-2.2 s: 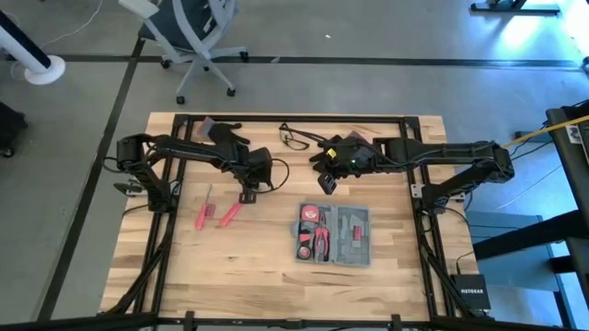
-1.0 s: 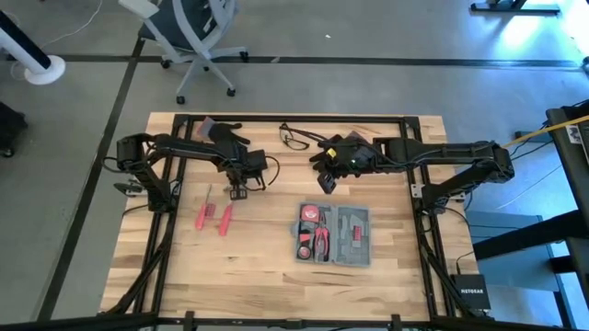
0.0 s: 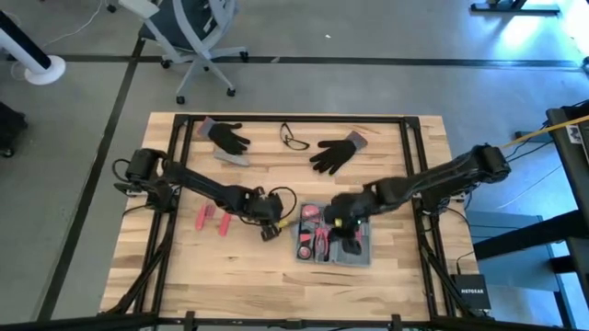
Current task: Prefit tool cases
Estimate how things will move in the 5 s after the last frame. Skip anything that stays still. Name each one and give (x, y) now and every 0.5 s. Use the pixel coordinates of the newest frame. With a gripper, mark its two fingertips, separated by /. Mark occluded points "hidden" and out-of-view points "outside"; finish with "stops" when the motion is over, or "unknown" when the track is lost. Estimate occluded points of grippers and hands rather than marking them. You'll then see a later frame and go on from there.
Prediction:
open grey tool case with pink tools: (332, 234) (332, 234) (332, 234) (334, 234) (341, 233) (347, 231) stops
thin clear tester screwdriver: (334, 232) hidden hidden hidden hidden hidden hidden hidden hidden hidden (300, 188)
hex key set in pink holder: (305, 236) (305, 236) (305, 236) (305, 236) hidden hidden hidden hidden hidden (323, 239) (322, 239)
robot's left gripper: (273, 219)/(273, 219) (266, 223)/(266, 223) (283, 233)/(283, 233) (294, 246)/(294, 246) (307, 250)/(307, 250) (310, 248)/(310, 248) (309, 247)/(309, 247) (309, 245)/(309, 245) (308, 236)/(308, 236) (298, 203)/(298, 203) (275, 187)/(274, 189)
robot's right gripper: (328, 240)/(328, 237) (321, 253)/(326, 244) (315, 238)/(323, 237) (323, 243)/(331, 242) (322, 243)/(331, 242) (324, 240)/(333, 238) (337, 242)/(346, 239) (337, 244)/(346, 240) (342, 237)/(343, 236) (337, 215)/(338, 215) (294, 190)/(295, 189)

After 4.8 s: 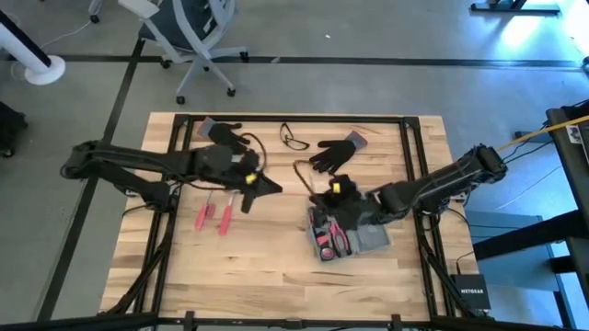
thin clear tester screwdriver: (313, 192) (286, 184) (282, 183) (281, 186) (281, 180) (281, 178) (278, 178) (262, 188) (239, 208) (238, 217) (241, 219)
robot's left gripper: (281, 190)/(281, 190) (274, 180)/(273, 184) (276, 174)/(275, 179) (287, 174)/(286, 180) (283, 175)/(283, 181) (283, 172)/(283, 175) (283, 172)/(283, 172) (258, 184)/(258, 184) (243, 204)/(243, 204) (240, 212)/(240, 212) (243, 213)/(243, 213)
robot's right gripper: (312, 196)/(313, 196) (282, 188)/(282, 187) (279, 184)/(280, 183) (277, 188)/(278, 187) (278, 177)/(278, 177) (277, 177)/(278, 176) (276, 181)/(278, 177) (279, 193)/(285, 185) stops

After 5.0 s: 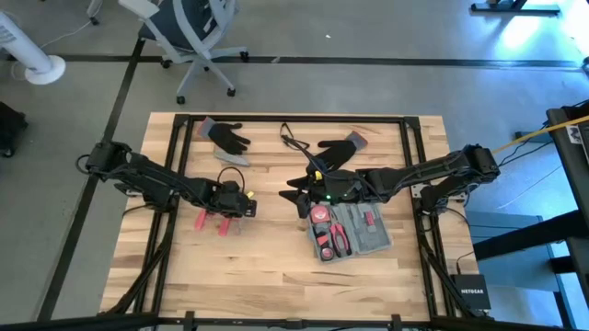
robot's left gripper: (243, 213)/(243, 213) (241, 211)/(244, 211) (243, 203)/(248, 203) (247, 191)/(252, 190) (272, 208)/(276, 209) (294, 209)/(298, 211) (291, 232)/(295, 234) (304, 237)/(307, 239) stops
robot's right gripper: (281, 191)/(288, 182) (281, 191)/(288, 182) (281, 190)/(288, 182) (281, 197)/(286, 188) (330, 243)/(336, 232) (325, 248)/(334, 241) (326, 240)/(336, 235) (326, 242)/(336, 237) (318, 247)/(326, 243) (310, 241)/(311, 240) (314, 246)/(321, 241)

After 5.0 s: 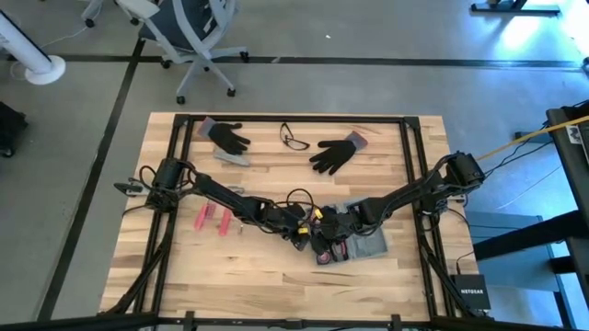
open grey tool case with pink tools: (348, 231) (346, 235) (345, 239) (345, 243) (346, 241) (334, 221) (318, 197) stops
robot's left gripper: (305, 241)/(305, 241) (303, 242)/(303, 242) (300, 238)/(300, 238) (295, 249)/(295, 249) (301, 256)/(301, 256) (304, 245)/(304, 245) (305, 246)/(305, 246) (297, 248)/(297, 248) stops
robot's right gripper: (314, 246)/(321, 241) (314, 246)/(319, 243) (299, 255)/(302, 252) (312, 255)/(315, 251) (317, 245)/(320, 240) (313, 237)/(314, 235) (303, 236)/(303, 235) (310, 240)/(312, 230) (312, 237)/(311, 222) (310, 231)/(310, 216) (308, 233)/(308, 221)

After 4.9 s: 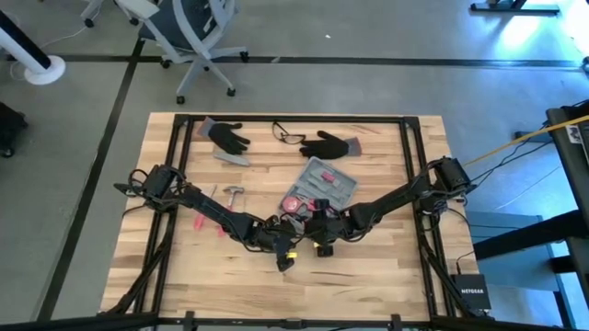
open grey tool case with pink tools: (317, 195) (308, 196) (304, 197) stops
hex key set in pink holder: hidden hidden hidden hidden (263, 224) (252, 211) (260, 203) (262, 212) (259, 220) stops
robot's left gripper: (294, 246)/(294, 246) (293, 246)/(293, 246) (292, 248)/(292, 248) (264, 227)/(264, 227) (230, 204)/(230, 204) (227, 191)/(227, 191) (222, 187)/(222, 187) (222, 188)/(222, 188) (221, 187)/(221, 187) (219, 187)/(219, 187) (241, 202)/(241, 202)
robot's right gripper: (309, 233)/(308, 222) (306, 226)/(306, 225) (305, 224)/(305, 224) (303, 215)/(303, 215) (280, 223)/(280, 223) (257, 212)/(257, 212) (263, 204)/(263, 204) (261, 207)/(263, 208) (254, 219)/(259, 220) (261, 227)/(266, 225) (322, 188)/(322, 188)

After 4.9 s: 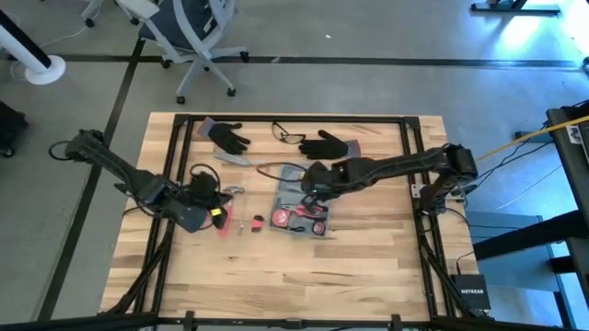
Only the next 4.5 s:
open grey tool case with pink tools: (302, 200) (303, 200) (304, 203) (309, 207) (315, 210) stops
robot's left gripper: (234, 197)/(234, 197) (284, 216)/(284, 216) (291, 228)/(291, 228) (293, 209)/(293, 209) (295, 204)/(295, 204) (294, 204)/(294, 204) (298, 206)/(298, 206) (299, 208)/(299, 208) (296, 218)/(296, 218) (296, 215)/(296, 215)
robot's right gripper: (316, 191)/(317, 190) (322, 179)/(322, 179) (327, 187)/(327, 187) (340, 218)/(340, 218) (336, 223)/(336, 223) (342, 208)/(342, 208) (347, 204)/(347, 204) (345, 207)/(345, 207) (341, 207)/(341, 207) (339, 204)/(339, 204)

